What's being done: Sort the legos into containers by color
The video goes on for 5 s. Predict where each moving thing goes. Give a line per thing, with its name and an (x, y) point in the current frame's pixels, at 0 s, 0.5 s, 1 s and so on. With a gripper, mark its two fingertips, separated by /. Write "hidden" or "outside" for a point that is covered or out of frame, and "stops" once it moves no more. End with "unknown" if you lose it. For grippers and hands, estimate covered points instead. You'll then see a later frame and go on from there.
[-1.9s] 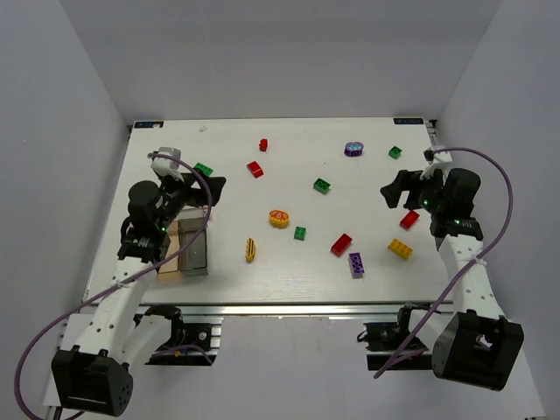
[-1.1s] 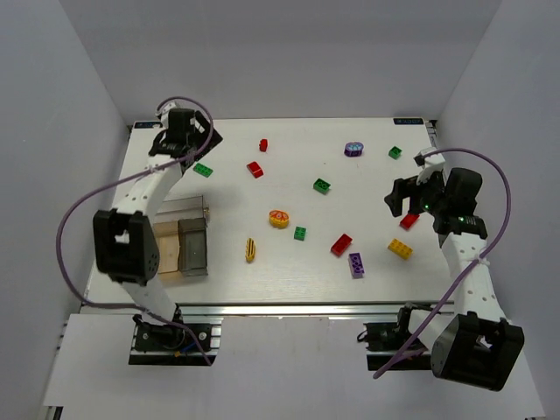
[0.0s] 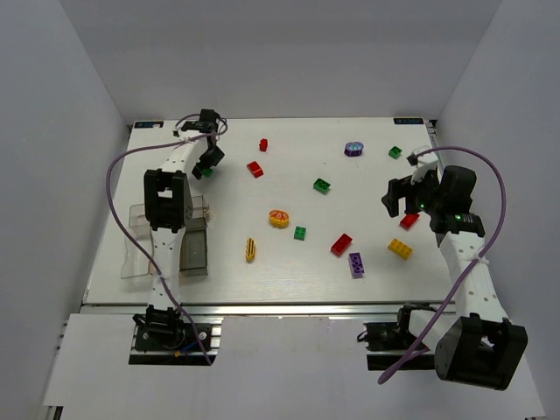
long green brick: (203, 169) (203, 169) (201, 171) (195, 167) (181, 184) hidden (171, 207) (173, 215) stops
robot's left gripper: (198, 178)/(213, 166) (198, 179)/(211, 168) (197, 176)/(203, 171) (191, 170)/(198, 164) (178, 187)/(183, 178) (168, 202)/(171, 193) (168, 212)/(170, 197) (176, 196)/(176, 196) (176, 191)/(201, 184) stops
robot's right gripper: (383, 198)/(409, 188) (384, 197)/(410, 187) (385, 196)/(411, 187) (385, 195)/(411, 185) (385, 195)/(412, 185) (385, 194)/(411, 184) (385, 194)/(411, 184) (373, 200)/(395, 185) (323, 177)/(337, 161) (315, 186)/(330, 171) (321, 188)/(327, 181)

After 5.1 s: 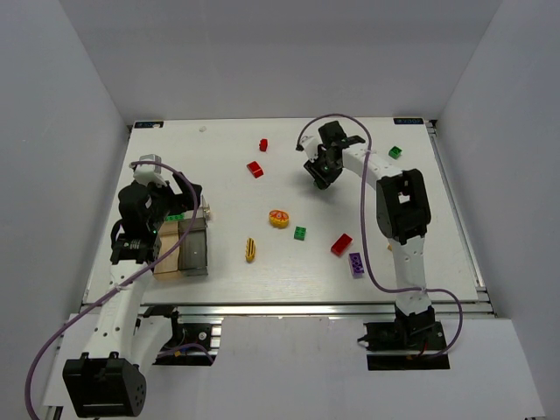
medium green brick: (321, 184) (299, 176) (218, 185) hidden (195, 213) (195, 213) (195, 213) hidden (195, 213) (195, 213) hidden
square green brick: (300, 233) (300, 233) (300, 233) (300, 233) (300, 233) (300, 233) (300, 233) (300, 233) (300, 233) (298, 233) (289, 228)
robot's left gripper: (173, 189)/(199, 186) (172, 189)/(199, 186) (164, 185)/(193, 184) (151, 183)/(182, 181) (152, 183)/(183, 181) (190, 182)/(190, 182) (241, 204)/(257, 201) (284, 224)/(300, 226) (296, 225)/(314, 230) (294, 229)/(303, 232) (274, 209)/(284, 209)
robot's right gripper: (321, 187)/(326, 181) (298, 181)/(302, 174) (220, 192)/(220, 183) (186, 201)/(188, 193) (179, 205)/(183, 189) (200, 177)/(200, 177) (303, 162)/(323, 155) (389, 169)/(389, 169) (399, 170)/(399, 170) (404, 170)/(404, 170) (398, 172)/(407, 174)

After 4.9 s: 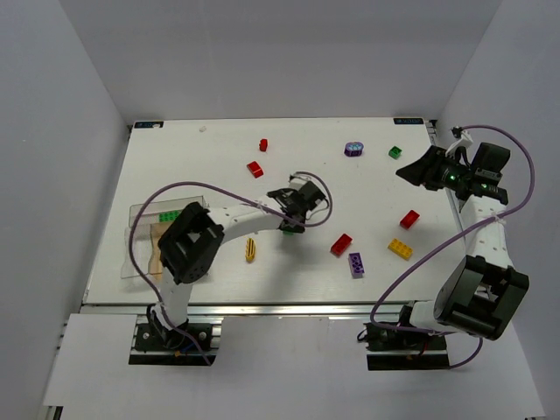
square green brick: (289, 228) hidden hidden (178, 216) hidden (178, 216) stops
small green brick: (395, 152) (395, 152) (395, 152) (395, 152) (395, 152) (395, 152) (395, 152) (396, 153) (374, 160) hidden hidden
robot's left gripper: (283, 223)/(293, 225) (221, 187)/(230, 182) (184, 202)/(191, 195) (172, 213)/(189, 194) (191, 189)/(191, 189) (183, 183)/(207, 178) (184, 184)/(208, 179) (184, 186)/(208, 180) (184, 184)/(208, 180) (173, 176)/(200, 173) (166, 174)/(194, 171)
robot's right gripper: (398, 171)/(408, 173) (398, 175)/(403, 176) (398, 175)/(403, 176) (394, 175)/(406, 178) (406, 157)/(416, 159) (385, 154)/(407, 148) (386, 157)/(407, 149) (388, 153)/(400, 150) (385, 164)/(393, 161) (281, 173)/(284, 166) (206, 196)/(209, 189)

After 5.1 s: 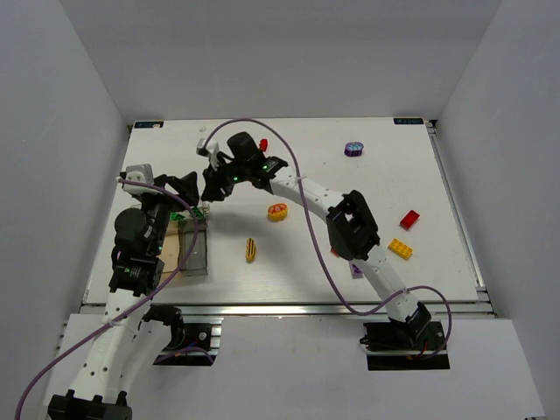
yellow brick with black stripes: (250, 249) (250, 249) (250, 249) (250, 249) (250, 249) (250, 249) (240, 238) (217, 220) (203, 234) (197, 245) (197, 247)
robot's left gripper: (166, 174)/(194, 171) (166, 174)/(193, 172) (169, 173)/(194, 172) (208, 180)/(208, 180) (221, 233)/(244, 229) (233, 250)/(257, 250) (245, 247)/(252, 248) (213, 215)/(221, 214) (192, 228)/(200, 226) (186, 233)/(201, 229) (237, 222)/(247, 223)
robot's right gripper: (202, 197)/(205, 190) (179, 207)/(183, 199) (179, 203)/(185, 190) (231, 157)/(231, 157) (315, 173)/(334, 162) (355, 192)/(360, 191) (356, 191)/(360, 189) (360, 190)/(363, 189) (360, 193)/(367, 190) (361, 198)/(370, 195) (365, 218)/(377, 209)

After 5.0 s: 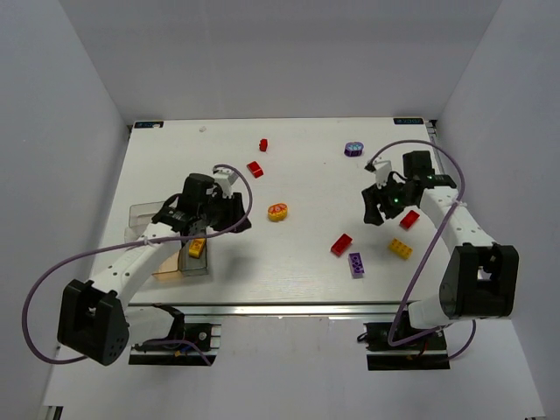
long yellow brick: (400, 249) (400, 249) (400, 249) (394, 235) (293, 217) (212, 208) (191, 215) (192, 230) (194, 240) (197, 245) (198, 246)
robot's left gripper: (239, 222)/(250, 224) (233, 215)/(250, 221) (228, 211)/(246, 217) (222, 209)/(241, 214) (203, 202)/(224, 211) (196, 199)/(220, 210) (194, 199)/(218, 210) (193, 199)/(219, 211) (196, 200)/(217, 207) (243, 193)/(250, 195) (261, 211)/(278, 222)
robot's right gripper: (365, 221)/(380, 210) (386, 239)/(399, 225) (391, 256)/(403, 241) (392, 248)/(397, 241) (284, 192)/(286, 185) (195, 214)/(197, 208) (181, 212)/(185, 207) (181, 231)/(184, 225) (185, 222)/(187, 218) (277, 140)/(282, 138) (339, 153)/(351, 145)

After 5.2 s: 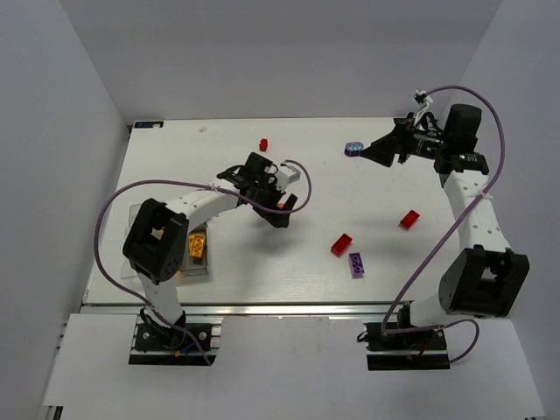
oval yellow brick with orange pattern: (277, 212) (277, 212) (277, 212) hidden hidden (187, 255) (188, 258) (189, 261) hidden hidden (189, 261)
robot's left gripper: (270, 209)/(287, 224) (266, 200)/(281, 215) (269, 207)/(279, 215) (215, 199)/(231, 198) (185, 232)/(200, 229) (175, 236)/(201, 229) (226, 199)/(232, 199) (246, 176)/(269, 168) (247, 173)/(263, 166) (246, 173)/(254, 170) (189, 184)/(199, 179)
robot's right gripper: (359, 151)/(369, 144) (368, 157)/(374, 152) (374, 156)/(379, 152) (377, 161)/(377, 161) (377, 165)/(377, 165) (376, 166)/(376, 166) (367, 172)/(371, 171) stops

